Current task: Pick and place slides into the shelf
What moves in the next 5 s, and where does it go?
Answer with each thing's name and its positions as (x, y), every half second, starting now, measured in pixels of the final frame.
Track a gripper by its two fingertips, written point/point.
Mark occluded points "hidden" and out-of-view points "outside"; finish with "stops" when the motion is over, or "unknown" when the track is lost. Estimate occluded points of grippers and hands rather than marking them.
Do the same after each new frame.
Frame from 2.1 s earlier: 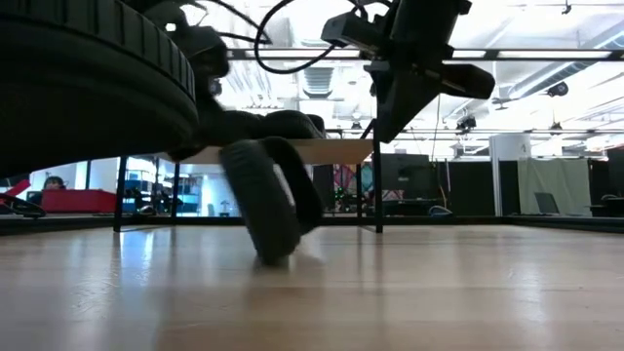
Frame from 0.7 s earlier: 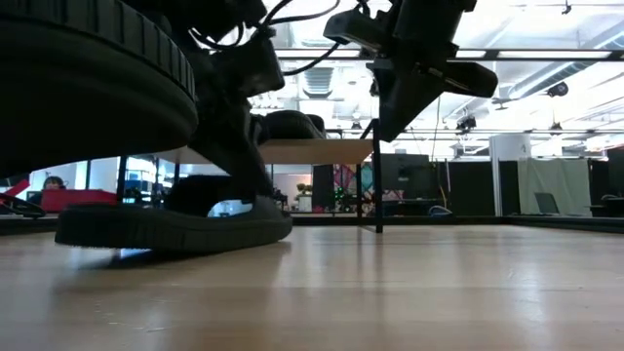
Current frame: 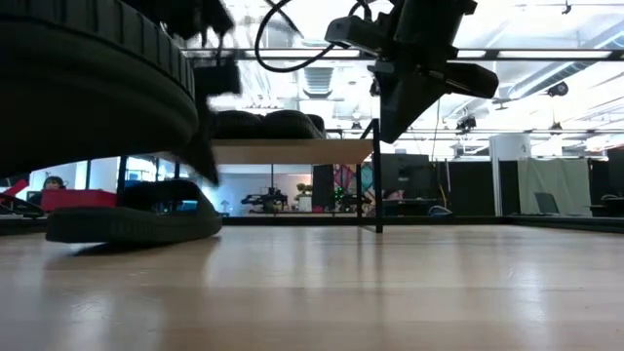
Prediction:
black slide sandal: (78, 86) (78, 86) (78, 86) (80, 88) (76, 81) (60, 54) (51, 71) (148, 104) (309, 103) (302, 155) (281, 198)
robot's left gripper: (222, 181)/(222, 181) (188, 49)/(188, 49) (101, 17)/(101, 17) outside outside outside outside outside outside outside outside
robot's right gripper: (385, 143)/(385, 143) (311, 84)/(311, 84) (363, 20)/(382, 51) outside/(237, 125) outside/(123, 116) outside/(105, 91) outside/(94, 29) outside (369, 9)/(375, 14) (320, 131)/(324, 124) (270, 146)/(290, 139)

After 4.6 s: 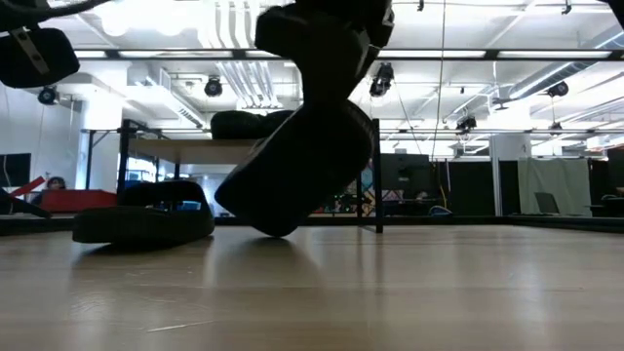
black slide sandal: (144, 216) (144, 216) (144, 216) (144, 216) (144, 216) (144, 216) (144, 216) (144, 216) (144, 216) (160, 216) (185, 216)
black slide sandal: (295, 168) (278, 205) (271, 220) (271, 220) (271, 220) (271, 220) (255, 217) (249, 215) (249, 215) (257, 215) (270, 214)
robot's left gripper: outside outside (6, 28)/(6, 28) outside outside outside outside (17, 191)/(17, 191) (58, 220)/(58, 220) (121, 226)/(121, 226) (162, 238)/(162, 238)
robot's right gripper: (316, 132)/(321, 126) (268, 146)/(290, 136) (270, 138)/(300, 150) (257, 197)/(257, 197) (249, 183)/(249, 183) (274, 248)/(274, 248) (227, 228)/(227, 228) (256, 175)/(256, 175) (295, 161)/(295, 161) stops

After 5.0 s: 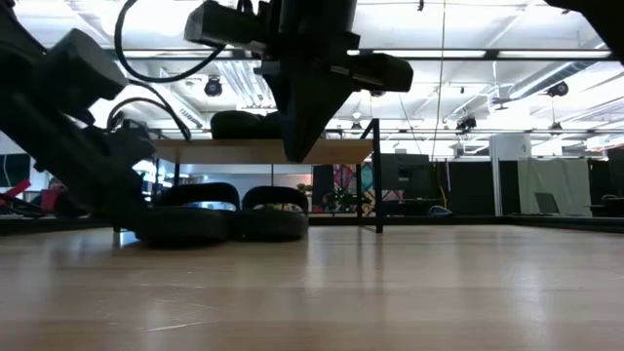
black slide sandal: (185, 216) (194, 215) (198, 214) (198, 214) (203, 214) (212, 214) (217, 214) stops
black slide sandal: (270, 214) (276, 214) (279, 214) stops
robot's left gripper: (162, 238)/(162, 238) (180, 228)/(180, 228) (157, 232)/(157, 232) (132, 156)/(132, 156) (164, 199)/(164, 199) (196, 230)/(196, 230) (189, 188)/(189, 188) (111, 73)/(111, 73) (102, 90)/(102, 90) (101, 104)/(101, 104) (129, 145)/(129, 145)
robot's right gripper: (296, 160)/(296, 160) (300, 157)/(300, 157) (306, 156)/(306, 156) (291, 72)/(291, 72) (340, 62)/(341, 62) (360, 52)/(360, 52) (334, 78)/(335, 78) (257, 187)/(257, 187) (262, 225)/(262, 225) (271, 220)/(271, 220) (277, 137)/(277, 137)

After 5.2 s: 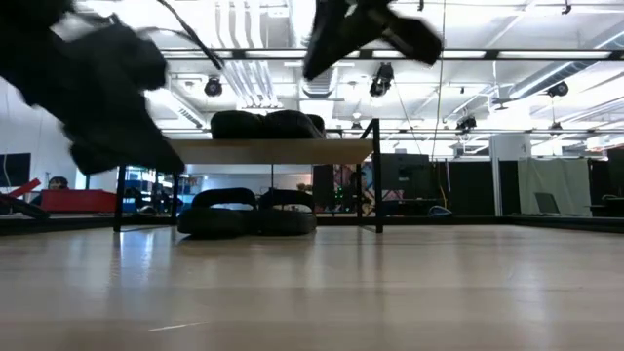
robot's left gripper: (183, 156)/(183, 156) (206, 218)/(206, 218) (211, 224)/(211, 224) (215, 223)/(215, 223) (229, 197)/(229, 197) (284, 206)/(284, 206) (284, 217)/(284, 217) (290, 152)/(290, 152) outside outside outside
robot's right gripper: (299, 84)/(299, 84) (336, 90)/(336, 90) (340, 97)/(340, 97) (344, 104)/(344, 105) (351, 98)/(351, 98) (387, 86)/(387, 86) (392, 85)/(392, 85) (391, 84)/(391, 84) (269, 31)/(269, 31) outside outside

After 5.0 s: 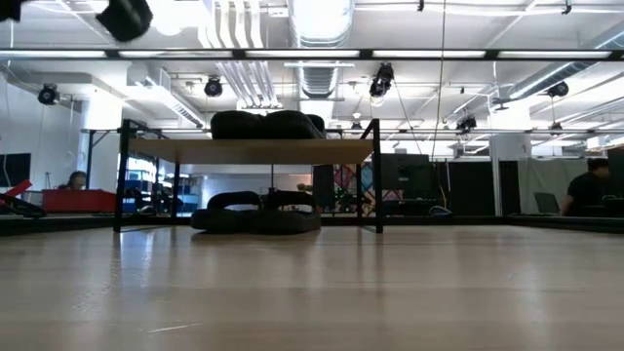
robot's left gripper: outside outside outside outside (112, 37)/(112, 37) stops
robot's right gripper: outside outside outside outside outside outside outside outside outside outside (549, 5)/(548, 5)

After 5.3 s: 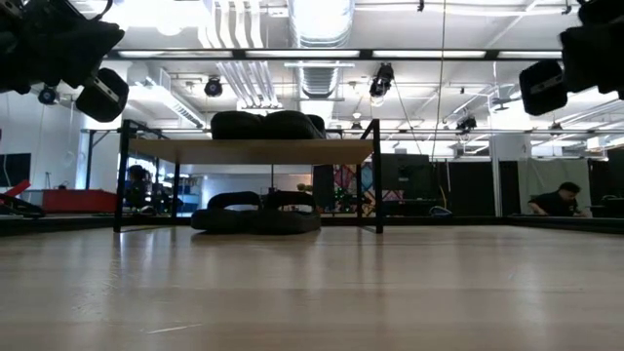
robot's left gripper: (113, 40)/(113, 40) (113, 39)/(113, 39) (113, 40)/(113, 40) (113, 40)/(113, 40) (113, 39)/(113, 39) (114, 36)/(114, 36) (132, 54)/(132, 54) (141, 63)/(141, 63) stops
robot's right gripper: (572, 34)/(572, 34) (537, 54)/(537, 54) (536, 55)/(536, 55) (536, 55)/(536, 55) (536, 55)/(536, 55) (536, 57)/(536, 57) (535, 58)/(535, 58) (535, 58)/(535, 58) (535, 58)/(535, 58) (535, 58)/(535, 58) (547, 43)/(547, 43)

